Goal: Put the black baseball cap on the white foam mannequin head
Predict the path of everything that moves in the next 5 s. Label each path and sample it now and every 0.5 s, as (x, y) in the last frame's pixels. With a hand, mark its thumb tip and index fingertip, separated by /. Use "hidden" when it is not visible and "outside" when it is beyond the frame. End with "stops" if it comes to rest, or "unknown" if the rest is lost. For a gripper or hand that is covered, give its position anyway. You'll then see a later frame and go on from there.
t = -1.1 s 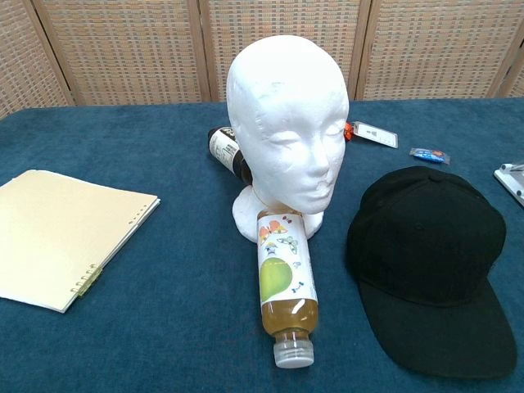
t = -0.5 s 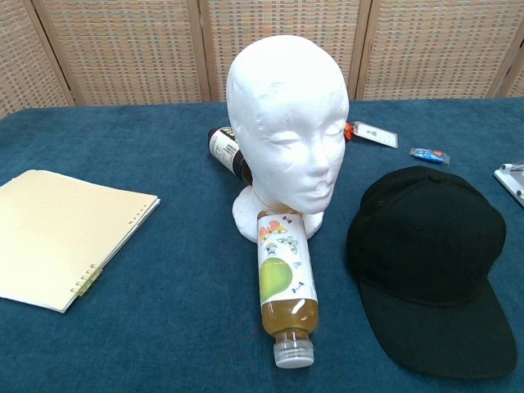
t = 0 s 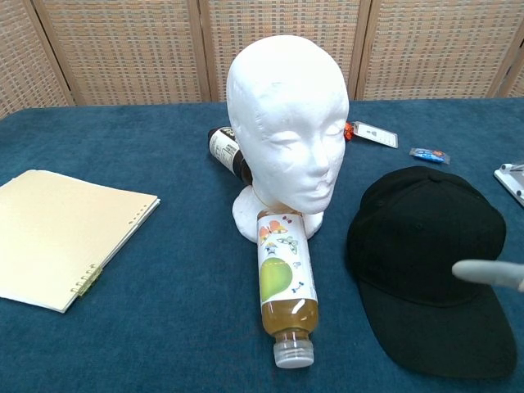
black baseball cap: (431, 269) (431, 269) (430, 268) (422, 253) (417, 185) (413, 174) (403, 178) (412, 147) (436, 96) (433, 37) (366, 4)
five-fingered robot hand: (522, 368)/(453, 269) (493, 389)/(391, 312) (473, 385)/(365, 306) (460, 360)/(371, 294) (471, 249)/(415, 201) (467, 232)/(418, 177) (459, 218)/(436, 186) (477, 140)/(470, 128) (511, 34)/(503, 21) outside outside

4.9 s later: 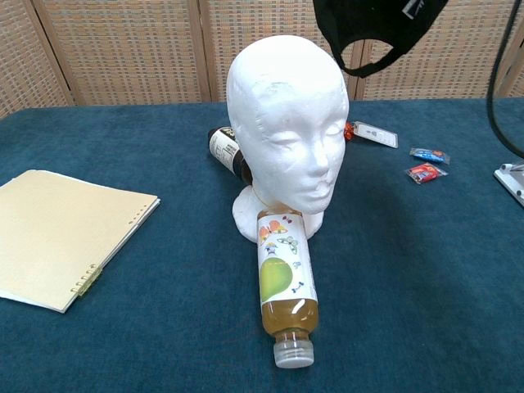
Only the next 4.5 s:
black baseball cap: (383, 4) (298, 3) (287, 16) (295, 36) (305, 55) (302, 77) stops
five-fingered robot hand: outside outside outside outside (373, 10)/(368, 6) (371, 58)/(364, 31) (376, 82)/(353, 26) (389, 76)/(367, 0) outside outside

